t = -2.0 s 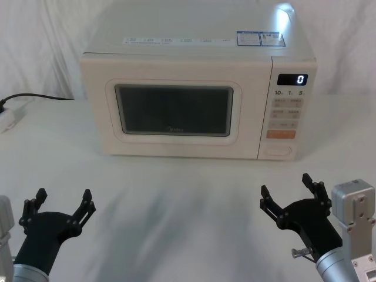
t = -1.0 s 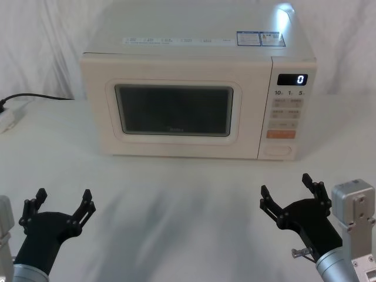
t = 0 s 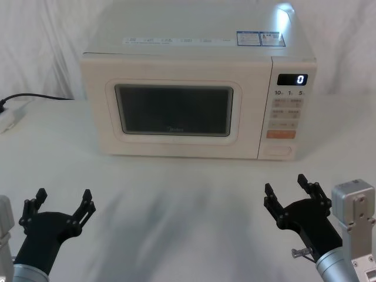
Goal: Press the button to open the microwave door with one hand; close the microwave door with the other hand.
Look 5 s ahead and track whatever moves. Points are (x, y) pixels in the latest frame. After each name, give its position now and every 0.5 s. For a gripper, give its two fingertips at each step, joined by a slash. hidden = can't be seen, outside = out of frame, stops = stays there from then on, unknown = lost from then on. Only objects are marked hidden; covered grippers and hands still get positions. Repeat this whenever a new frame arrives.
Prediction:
robot's right gripper: (267, 181)/(298, 173) (276, 179)/(289, 176) (283, 180)/(285, 179) (292, 176)/(293, 176) (299, 173)/(300, 172) (288, 161)/(289, 161) (279, 155)/(280, 155) (278, 154)/(279, 154) (275, 152)/(276, 152) (275, 150)/(276, 150) (280, 147)/(281, 147)

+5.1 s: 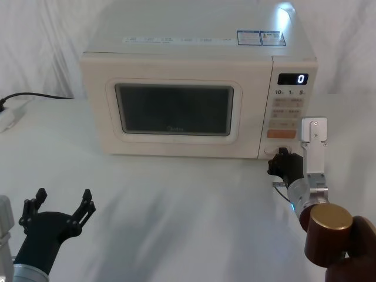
microwave door: (177, 107) (177, 107) (177, 107) (177, 114) (154, 152) (123, 168) (115, 168) stops
robot's right gripper: (281, 146)/(282, 146) (280, 146)/(281, 146) (280, 144)/(281, 144) (279, 142)/(280, 142) (279, 142)/(280, 142) (278, 147)/(279, 147) (271, 156)/(272, 156) (283, 156)/(284, 156) (314, 156)/(323, 155) (320, 159)/(347, 158) (323, 164)/(363, 163)

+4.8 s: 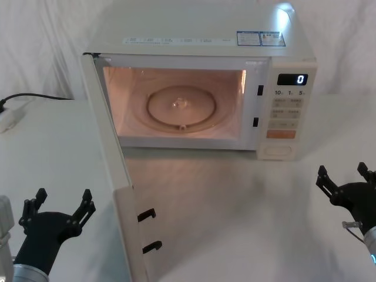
robot's left gripper: (42, 189)/(84, 189) (42, 189)/(84, 189) (42, 189)/(84, 189) (42, 189)/(84, 189) (42, 189)/(84, 189) (42, 189)/(84, 189) (49, 188)/(77, 188) (58, 190)/(66, 190) (57, 188)/(58, 188) (45, 177)/(46, 177) (72, 160)/(73, 160)

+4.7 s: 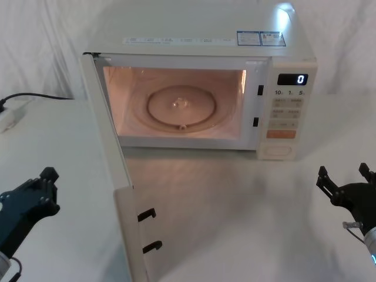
microwave door: (115, 168) (120, 168) (124, 168) (139, 161) (160, 146) (173, 132) (175, 125) (176, 118) (177, 113) (177, 109) (176, 107)
robot's left gripper: (51, 168)/(52, 168) (83, 152)/(84, 152) (102, 139)/(103, 139) (121, 127)/(122, 128) (150, 111)/(151, 111) (174, 97)/(176, 97) (180, 89)/(181, 90) (184, 83)/(185, 83) (186, 80)/(187, 80) (187, 77)/(188, 77) (186, 76)/(187, 76)

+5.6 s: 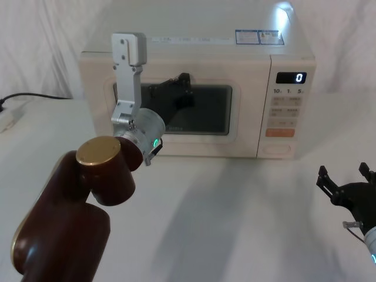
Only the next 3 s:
robot's left gripper: (184, 74)/(185, 74) (172, 77)/(173, 77) (148, 100)/(149, 100) (115, 129)/(116, 129) (96, 157)/(97, 157) (83, 169)/(87, 170) (74, 176)/(94, 176)

